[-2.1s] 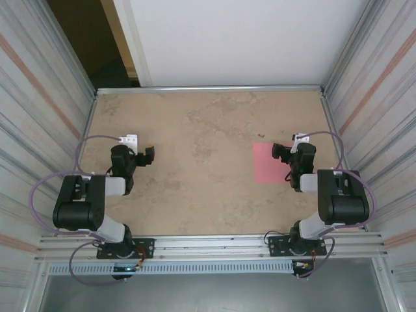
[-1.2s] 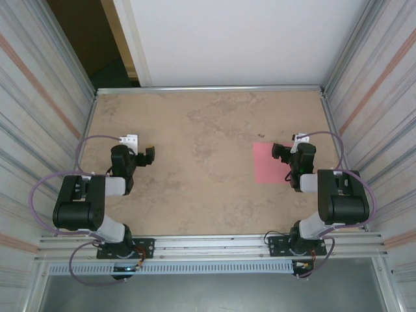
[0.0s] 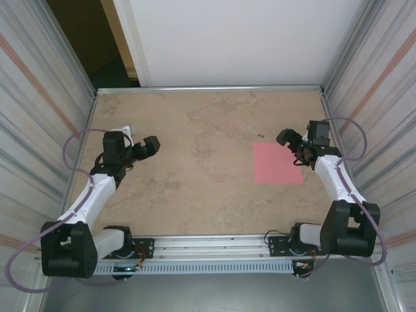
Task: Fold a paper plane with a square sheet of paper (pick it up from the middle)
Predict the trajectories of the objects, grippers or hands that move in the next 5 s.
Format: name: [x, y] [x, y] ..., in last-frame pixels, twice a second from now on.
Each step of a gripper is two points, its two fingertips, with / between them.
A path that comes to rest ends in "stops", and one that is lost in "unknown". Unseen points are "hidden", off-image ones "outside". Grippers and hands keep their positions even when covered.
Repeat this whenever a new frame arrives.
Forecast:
pink square sheet of paper: [278, 162] [278, 162] [273, 162] [241, 160] [222, 160] [221, 160] [210, 170] [207, 174] stops
robot's left gripper: [138, 148]/[156, 141] [143, 150]/[161, 143] [143, 151]/[161, 144] [144, 152]/[161, 145] [147, 153]/[164, 146] [168, 160]/[185, 153] [180, 163]/[194, 156] [187, 169]/[200, 161] [188, 174]/[202, 166] stops
robot's right gripper: [281, 138]/[298, 152] [271, 150]/[285, 165] [253, 160]/[269, 174] [221, 157]/[237, 169] [211, 147]/[224, 157] [221, 141]/[235, 150] [214, 153]/[227, 161] [223, 151]/[232, 158] [220, 163]/[228, 167] [218, 167]/[227, 171] [216, 167]/[224, 170]

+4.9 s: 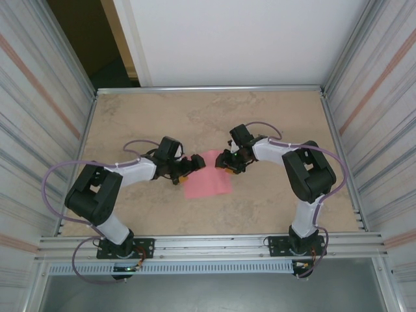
pink square sheet of paper: [206, 174] [202, 172] [198, 172] [198, 173] [198, 175] [199, 158] [202, 152] [205, 145] [208, 139] [211, 141] [221, 143]
robot's left gripper: [189, 177]/[204, 168] [188, 177]/[204, 168] [187, 178]/[200, 170] [187, 178]/[197, 173] [189, 178]/[194, 176] [199, 161]/[202, 159] [207, 149]/[209, 147] [207, 142]/[208, 140] [202, 142]/[203, 139] [199, 144]/[201, 140] [176, 157]/[187, 146]
robot's right gripper: [217, 167]/[225, 170] [209, 168]/[217, 171] [203, 168]/[210, 171] [203, 167]/[210, 170] [227, 159]/[234, 164] [236, 149]/[243, 157] [227, 143]/[233, 154] [218, 131]/[222, 141] [221, 132]/[222, 137] [222, 137]/[222, 137] [238, 127]/[238, 127]

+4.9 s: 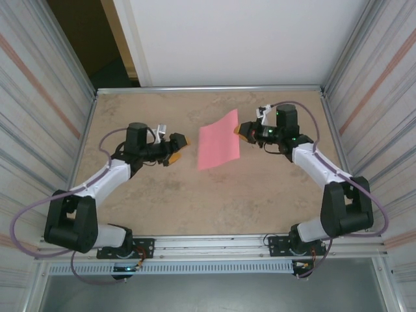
pink square sheet of paper: [218, 142] [231, 146] [218, 157] [212, 163] stops
robot's left gripper: [181, 155]/[190, 144] [173, 162]/[184, 151] [180, 171]/[193, 161] [193, 169]/[207, 163] [200, 167]/[211, 163] [200, 168]/[210, 164] [199, 169]/[208, 165] [199, 171]/[210, 168] stops
robot's right gripper: [234, 131]/[234, 131] [225, 134]/[225, 134] [218, 149]/[218, 149] [218, 156]/[218, 156] [216, 156]/[216, 156] [216, 156]/[216, 157] [220, 155]/[224, 159] [231, 151]/[237, 155] [233, 153]/[239, 157] [233, 155]/[239, 159] [231, 156]/[237, 160]

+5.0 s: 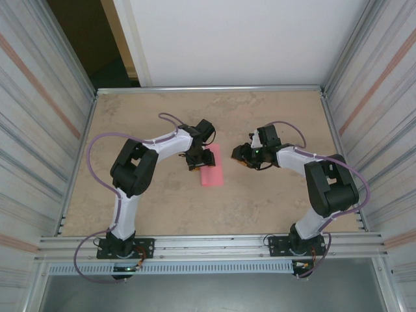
robot's left gripper: [198, 173]/[210, 171] [198, 173]/[210, 172] [198, 173]/[210, 172] [198, 173]/[210, 172] [198, 173]/[210, 172] [198, 173]/[211, 171] [197, 164]/[210, 162] [215, 162]/[218, 161] [214, 166]/[215, 166] [207, 170]/[208, 169] [199, 170]/[200, 170]
robot's right gripper: [231, 156]/[237, 160] [229, 159]/[234, 162] [225, 162]/[229, 165] [220, 162]/[220, 163] [218, 166]/[218, 166] stops

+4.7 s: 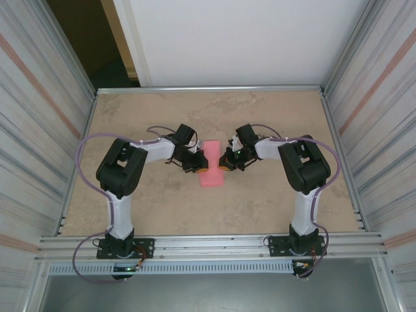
robot's left gripper: [206, 169]/[208, 169] [194, 170]/[196, 169] [211, 166]/[212, 165] [194, 162]/[195, 162] [210, 159]/[212, 159] [198, 155]/[199, 154] [201, 148]/[203, 147] [202, 152]/[204, 151] [196, 142]/[198, 141] [201, 148]/[203, 148] [204, 152]/[205, 151]

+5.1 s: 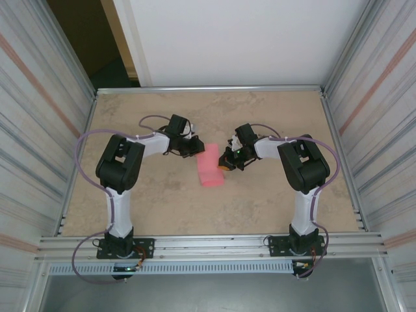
robot's left gripper: [203, 151]/[204, 151] [195, 148]/[197, 147] [202, 152]/[203, 151] [206, 171]/[207, 171] [199, 178]/[200, 177] [199, 176]/[200, 176] [205, 184]/[206, 184] [195, 185]/[196, 184] [207, 179]/[208, 178] [192, 188]/[193, 187] [195, 171]/[199, 169]
robot's right gripper: [219, 169]/[219, 169] [220, 169]/[220, 169] [220, 169]/[220, 169] [220, 169]/[220, 169] [220, 169]/[220, 169] [220, 169]/[220, 169] [220, 169]/[220, 169] [220, 169]/[220, 169] [220, 169]/[220, 169] [219, 169]/[219, 169] [220, 161]/[227, 165]

